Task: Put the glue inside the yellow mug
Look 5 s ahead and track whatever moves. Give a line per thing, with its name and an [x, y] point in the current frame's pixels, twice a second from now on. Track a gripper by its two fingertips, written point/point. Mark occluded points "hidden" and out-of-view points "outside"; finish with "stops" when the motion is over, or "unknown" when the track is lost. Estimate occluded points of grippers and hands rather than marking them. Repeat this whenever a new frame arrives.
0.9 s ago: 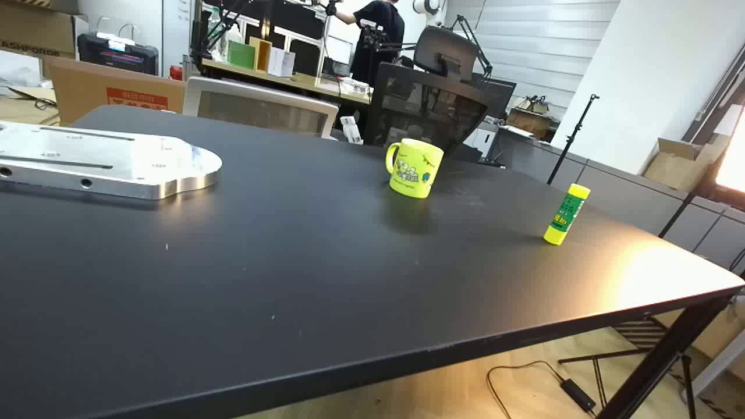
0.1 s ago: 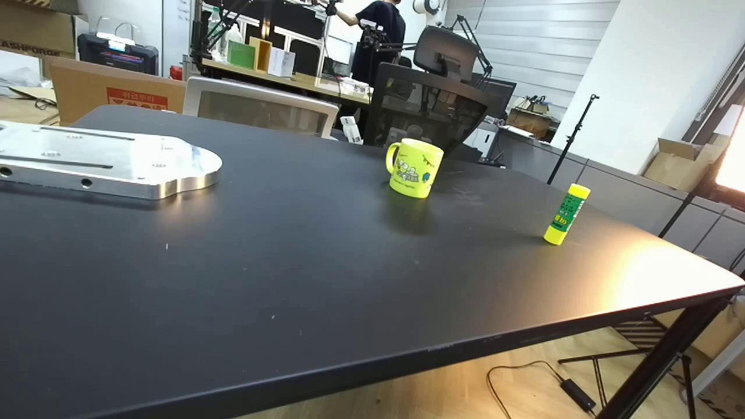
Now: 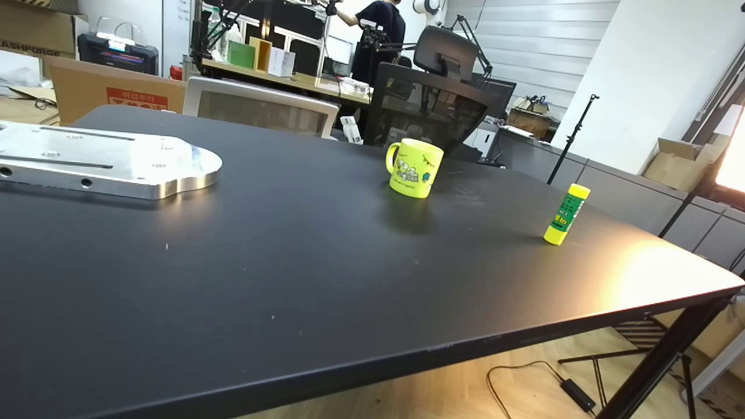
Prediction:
green and yellow glue stick: [566, 214] [566, 214] [566, 214] [566, 214] [566, 214] [566, 214] [566, 214] [566, 214] [573, 216] [566, 204] [567, 190]
gripper: outside [652, 72]/[618, 42] [619, 132]/[577, 114] [620, 162]/[576, 144] [628, 180]/[583, 162] [614, 177]/[571, 158] [600, 191]/[558, 172] [598, 212]/[560, 197] [583, 220]/[566, 214] [573, 205]/[558, 199] [578, 191]/[563, 186]

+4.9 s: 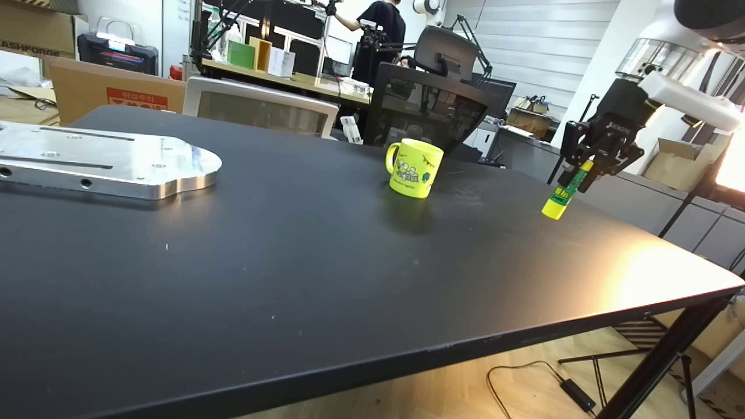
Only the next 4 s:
green and yellow glue stick: [567, 190] [568, 191] [528, 145] [486, 95] [459, 87] [447, 116] [435, 138] [422, 151] [414, 159]
gripper: [577, 191]/[562, 186] [578, 192]/[564, 187] [554, 149]/[541, 145] [499, 79]/[486, 74] [455, 90]/[443, 85] [448, 123]/[436, 119] [446, 140]/[434, 136] [450, 142]/[428, 135] [457, 125]/[425, 113]

